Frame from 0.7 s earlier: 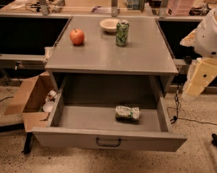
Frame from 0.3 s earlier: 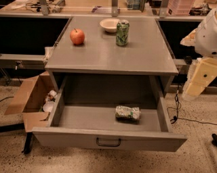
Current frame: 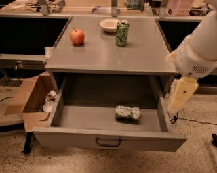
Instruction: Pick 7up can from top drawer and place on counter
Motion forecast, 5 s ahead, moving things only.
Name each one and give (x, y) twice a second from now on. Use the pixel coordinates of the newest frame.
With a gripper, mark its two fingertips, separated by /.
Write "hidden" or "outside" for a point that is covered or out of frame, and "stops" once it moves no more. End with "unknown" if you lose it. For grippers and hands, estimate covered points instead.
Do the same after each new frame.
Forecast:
crumpled silver-green 7up can: (127, 113) (127, 113) (127, 113) (127, 113) (127, 113) (127, 113) (128, 113) (128, 112) (133, 103) (141, 92) (147, 87)
robot gripper with yellow fingers: (172, 111)/(166, 59) (156, 124)/(150, 79) (147, 128)/(142, 87) (142, 127)/(138, 89) (137, 127)/(135, 91) (133, 125)/(131, 93) (130, 123)/(129, 98) (127, 121)/(127, 104) (132, 110)/(132, 97) (139, 99)/(139, 85) (145, 95)/(144, 80)

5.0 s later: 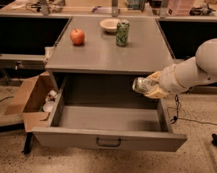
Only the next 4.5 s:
crumpled silver-green 7up can: (147, 87) (145, 77) (143, 63) (142, 51) (140, 48) (140, 48) (140, 49) (139, 50) (139, 52) (139, 52)
robot gripper with yellow fingers: (145, 95)/(144, 80) (143, 85)/(142, 70) (140, 71)/(141, 56) (138, 58)/(139, 44) (136, 53)/(138, 42) (135, 53)/(137, 42) (134, 54)/(137, 43) (134, 57)/(139, 41) (134, 60)/(141, 39) (133, 62)/(142, 38)

